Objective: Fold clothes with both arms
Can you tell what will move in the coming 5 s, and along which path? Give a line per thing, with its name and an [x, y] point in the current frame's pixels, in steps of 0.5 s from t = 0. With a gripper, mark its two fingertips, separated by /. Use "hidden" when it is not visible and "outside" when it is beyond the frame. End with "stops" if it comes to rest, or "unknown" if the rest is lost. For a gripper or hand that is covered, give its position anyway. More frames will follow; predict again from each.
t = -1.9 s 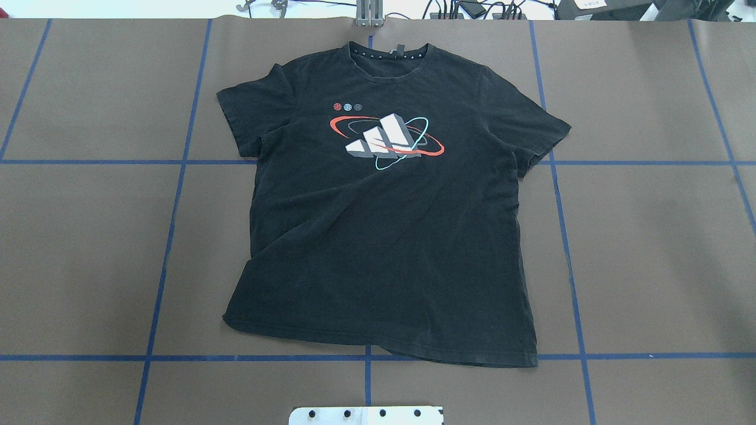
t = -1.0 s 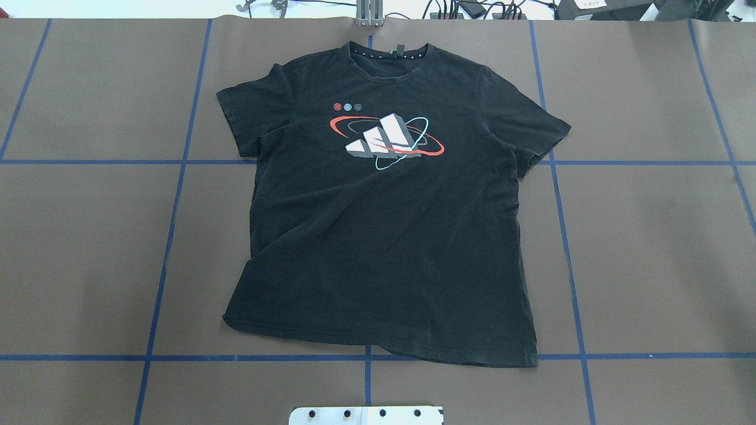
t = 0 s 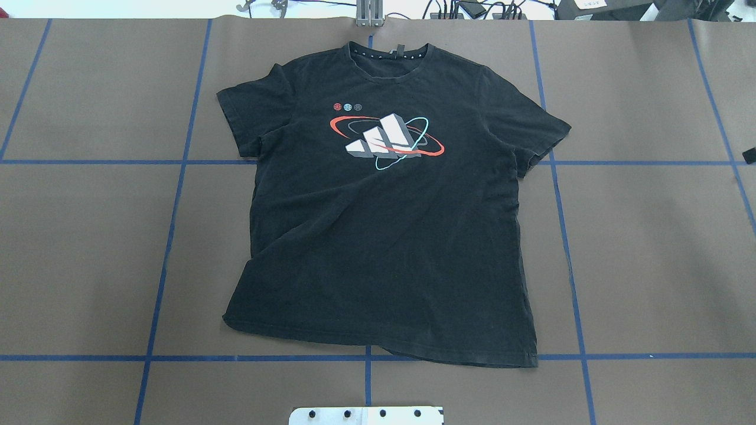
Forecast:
robot's left gripper: outside outside outside outside outside outside outside outside outside outside outside/[28, 123]
robot's right gripper: [743, 158]/outside [626, 117]/[666, 118] [554, 104]/[590, 107] [553, 110]/[585, 112] [550, 124]/[580, 126] [555, 130]/[575, 131] [561, 128]/[561, 128] [545, 115]/[545, 115] [465, 109]/[465, 109] [431, 117]/[431, 117] [413, 121]/[431, 123]

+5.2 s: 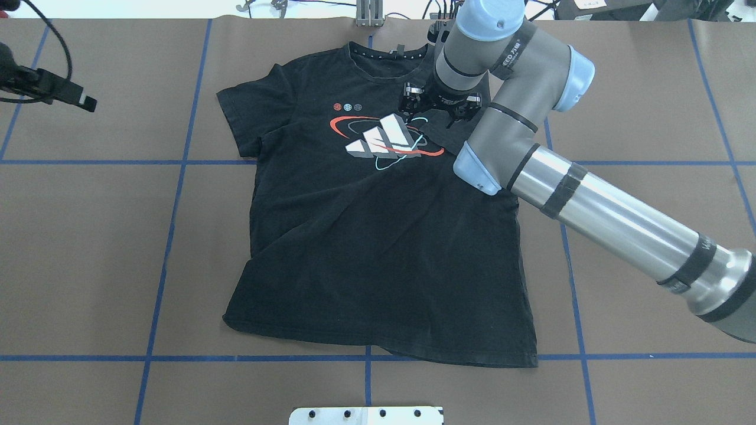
robot's left gripper: [54, 99]/[93, 107] [157, 90]/[189, 97] [199, 91]/[227, 100] [209, 92]/[229, 99] [216, 92]/[230, 96] [225, 89]/[226, 89] [258, 75]/[259, 75] [309, 87]/[309, 87] [318, 75]/[318, 75] [323, 75]/[324, 75] [318, 76]/[351, 70]
robot's right gripper: [412, 121]/[445, 126] [452, 147]/[494, 152] [468, 156]/[510, 161] [480, 156]/[522, 161] [483, 156]/[525, 161] [484, 154]/[526, 160] [486, 150]/[529, 156] [489, 150]/[531, 156] [489, 150]/[531, 156] [489, 150]/[531, 157] [490, 163]/[532, 179]

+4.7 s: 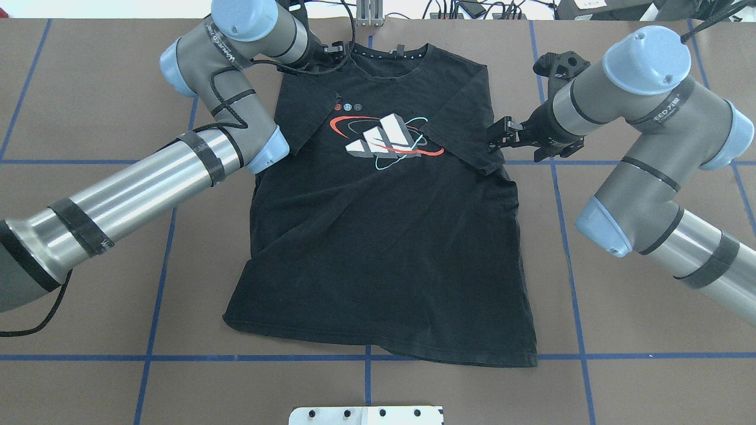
robot's left gripper: [322, 72]/[337, 70] [310, 87]/[344, 79] [292, 104]/[325, 96] [289, 117]/[322, 108] [286, 114]/[320, 104] [283, 114]/[316, 104] [280, 113]/[313, 103] [277, 115]/[310, 105] [273, 115]/[306, 105] [267, 119]/[299, 109] [227, 155]/[259, 143]
robot's right gripper: [490, 150]/[532, 158] [501, 195]/[542, 216] [522, 274]/[562, 303] [514, 324]/[554, 351] [514, 348]/[553, 373] [515, 354]/[553, 377] [515, 361]/[550, 382] [525, 367]/[538, 375] [529, 365]/[529, 365] [531, 361]/[531, 361] [553, 369]/[553, 369]

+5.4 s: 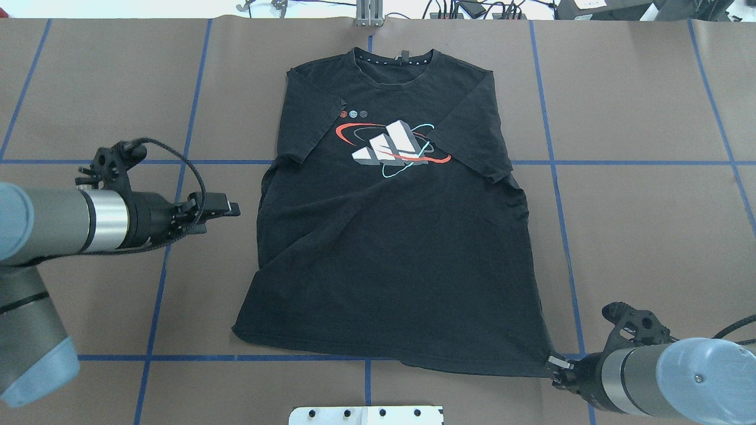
black printed t-shirt: [395, 221] [396, 222] [396, 222] [396, 222] [396, 222] [396, 223] [398, 229] [400, 240] [401, 221] [398, 186] [399, 167]
robot's left gripper: [207, 227]/[238, 211] [206, 311]/[237, 297] [220, 331]/[249, 320] [229, 335]/[257, 325] [236, 333]/[252, 328] [246, 329]/[246, 329] [251, 356]/[252, 356] [256, 366]/[257, 366] [247, 296]/[248, 296] [258, 215]/[259, 214] [252, 159]/[253, 158]
robot's right gripper: [557, 381]/[557, 381] [558, 384]/[558, 384] [558, 385]/[558, 385] [558, 384]/[558, 384] [558, 384]/[558, 384] [557, 385]/[557, 385] [564, 387]/[564, 387] [585, 372]/[585, 372] [595, 317]/[595, 317] [587, 238]/[587, 238] [583, 154]/[583, 154]

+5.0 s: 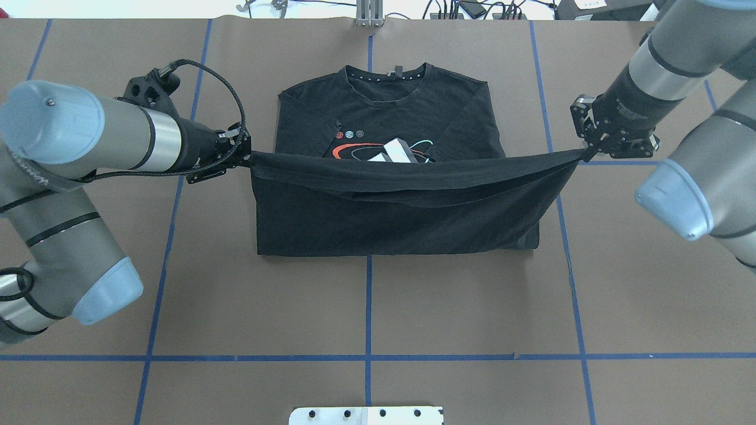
black printed t-shirt: [399, 168] [397, 160] [388, 152] [381, 145] [380, 145] [380, 145] [380, 145] [380, 145] [379, 146] [402, 191] [433, 252]
robot's left gripper: [252, 161]/[252, 160] [260, 120]/[261, 120] [254, 102]/[255, 101] [246, 86]/[248, 85] [227, 78]/[249, 64] [228, 74]/[250, 59] [227, 74]/[249, 60] [226, 74]/[248, 60] [226, 74]/[248, 60] [230, 73]/[252, 58] [234, 87]/[257, 71]
robot's right gripper: [583, 158]/[583, 158] [553, 103]/[553, 103] [535, 86]/[535, 86] [517, 85]/[520, 86] [502, 74]/[523, 87] [501, 145]/[526, 164] [496, 182]/[523, 200] [496, 190]/[516, 203] [505, 202]/[506, 202] [529, 248]/[530, 249] [518, 377]/[519, 378]

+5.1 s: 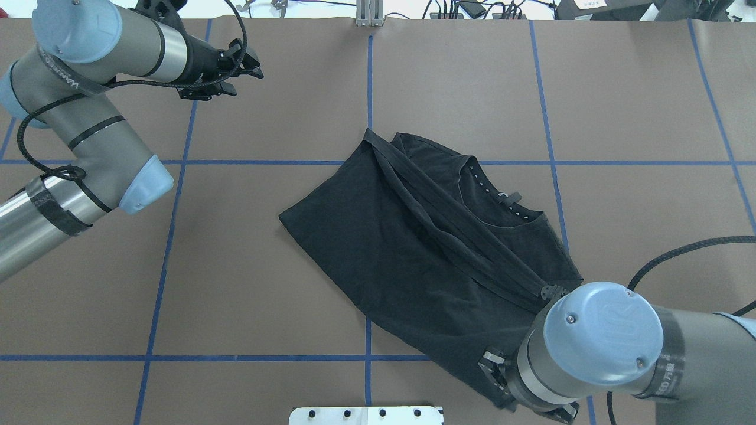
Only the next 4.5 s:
black printed t-shirt: [439, 266] [440, 268] [441, 269] [441, 269] [440, 269] [438, 269] [414, 245] [377, 202] [370, 189] [370, 189]
robot's left gripper: [237, 92]/[261, 77] [265, 165]/[295, 151] [267, 218]/[294, 208] [277, 229]/[300, 221] [276, 225]/[295, 219] [285, 220]/[285, 219] [270, 161]/[271, 161] [290, 81]/[291, 81] [300, 60]/[307, 58] [263, 79]/[300, 70]
robot's right gripper: [507, 391]/[515, 396] [492, 344]/[536, 378] [501, 278]/[554, 316] [494, 249]/[544, 287] [496, 245]/[545, 283] [498, 245]/[547, 284] [499, 245]/[548, 284] [497, 242]/[546, 281] [489, 236]/[537, 273] [429, 235]/[476, 264]

